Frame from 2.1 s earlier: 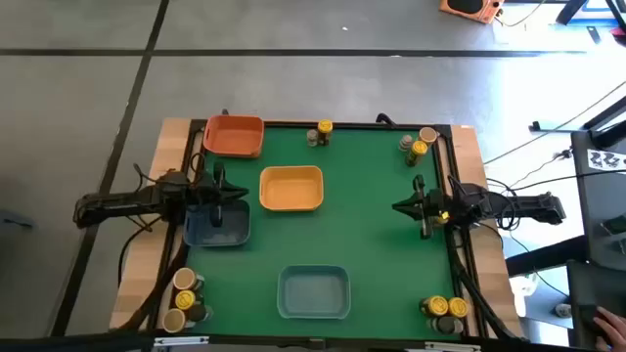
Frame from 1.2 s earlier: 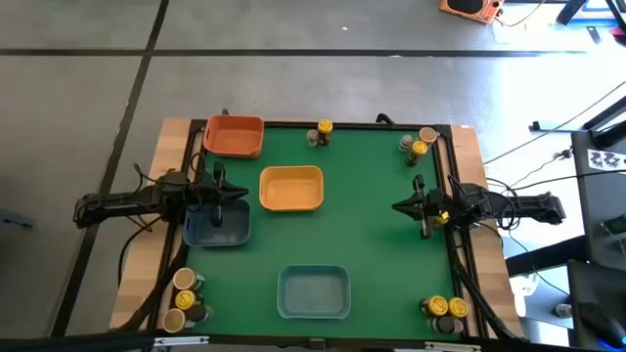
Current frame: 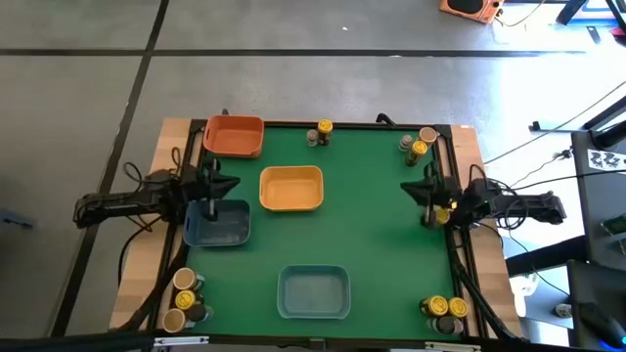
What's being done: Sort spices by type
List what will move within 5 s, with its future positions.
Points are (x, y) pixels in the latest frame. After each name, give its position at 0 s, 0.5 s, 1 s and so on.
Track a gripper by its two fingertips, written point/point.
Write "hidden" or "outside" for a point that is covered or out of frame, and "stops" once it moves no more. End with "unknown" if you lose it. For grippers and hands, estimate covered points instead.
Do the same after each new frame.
yellow-lidded spice jar: (417, 153) (417, 153) (417, 153) (417, 153) (417, 153) (416, 153) (415, 153) (408, 154) (373, 153) (340, 161) (316, 174)
robot's right gripper: (400, 184)/(400, 184) (410, 151)/(410, 150) (419, 135)/(420, 135) (418, 147)/(425, 145) (416, 146)/(437, 143) (408, 147)/(429, 146) (409, 149)/(426, 147) (408, 150)/(421, 148) (369, 148)/(379, 141) (336, 165)/(342, 153) (313, 177)/(318, 164)

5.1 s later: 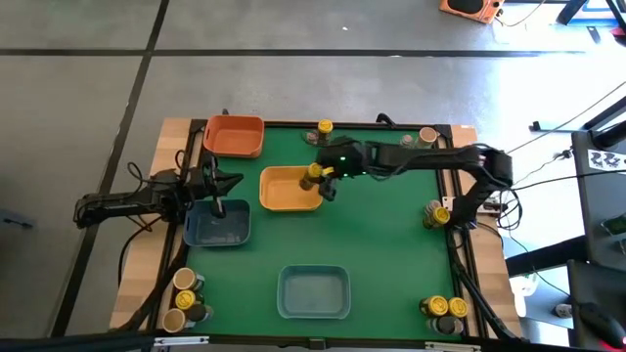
robot's right gripper: (309, 181)/(313, 168) (307, 187)/(311, 174) (308, 185)/(313, 173) (306, 187)/(313, 170) (315, 161)/(327, 142) (322, 140)/(336, 124) (320, 128)/(335, 115) (317, 129)/(332, 116) (317, 133)/(327, 123) (317, 131)/(324, 123) (314, 135)/(321, 125)

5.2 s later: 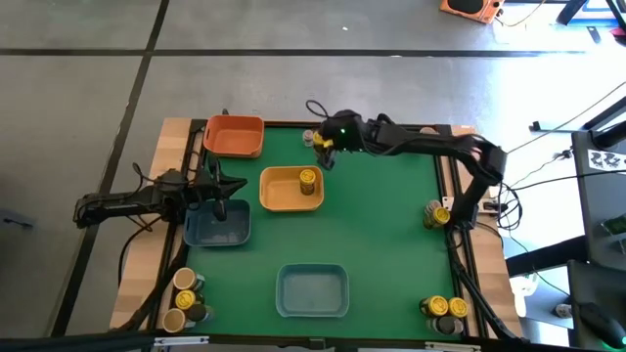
yellow-lidded spice jar: (319, 145) (315, 175) (307, 188) (308, 191) stops
robot's right gripper: (315, 146)/(320, 134) (310, 180)/(313, 166) (300, 189)/(303, 175) (300, 192)/(303, 178) (302, 197)/(305, 184) (301, 198)/(304, 183) (307, 199)/(311, 178) (318, 185)/(324, 163) (351, 157)/(362, 138) (374, 135)/(387, 118) (388, 131)/(400, 114)

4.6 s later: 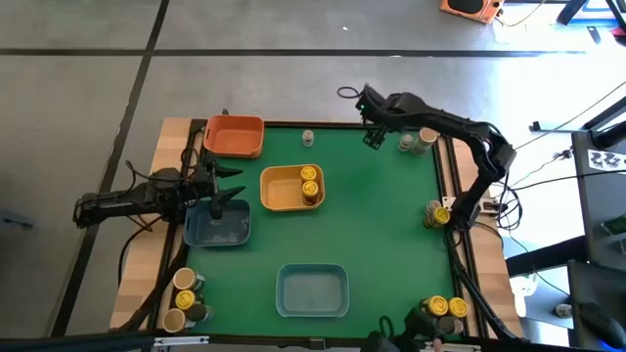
robot's right gripper: (377, 133)/(390, 115) (389, 133)/(399, 116) (396, 143)/(405, 125) (403, 144)/(412, 127) (406, 149)/(415, 133) (405, 147)/(411, 137) (404, 147)/(408, 140) (386, 159)/(388, 152) (370, 183)/(371, 175) (356, 198)/(356, 188) (358, 203)/(357, 185)

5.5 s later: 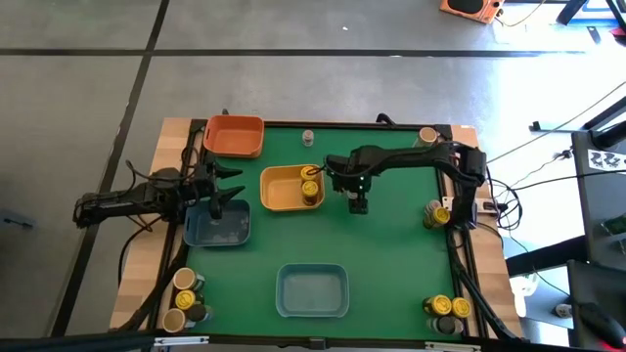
robot's left gripper: (243, 173)/(245, 187) (243, 173)/(245, 187) (243, 173)/(245, 187) (244, 176)/(245, 191) (245, 187)/(243, 201) (245, 188)/(243, 202) (245, 188)/(243, 202) (247, 187)/(245, 202) (255, 182)/(253, 198) (262, 212)/(256, 229) (255, 263)/(245, 283)
robot's right gripper: (356, 206)/(356, 189) (352, 205)/(353, 188) (349, 202)/(350, 192) (339, 223)/(339, 212) (327, 277)/(325, 264) (320, 295)/(319, 282) (327, 287)/(327, 275) (328, 291)/(328, 271) (334, 278)/(334, 257) (350, 257)/(351, 237) (359, 242)/(363, 222)

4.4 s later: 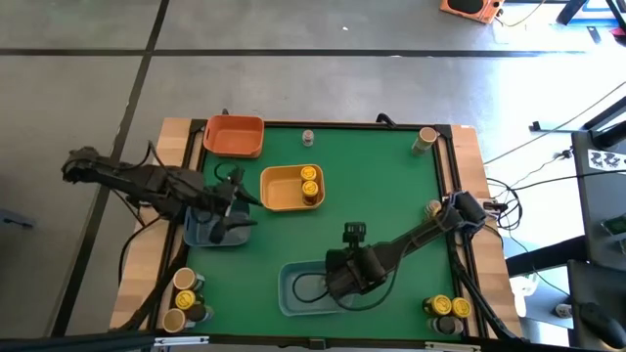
robot's left gripper: (262, 207)/(258, 224) (255, 252)/(245, 271) (249, 292)/(241, 312) (214, 314)/(211, 334) (201, 303)/(198, 323) (200, 303)/(197, 322) (198, 300)/(195, 319) (200, 298)/(198, 319) (201, 300)/(196, 327) (202, 300)/(197, 327) (206, 299)/(201, 323)
robot's right gripper: (348, 260)/(348, 240) (357, 244)/(361, 224) (363, 240)/(368, 221) (363, 241)/(368, 222) (362, 243)/(367, 224) stops

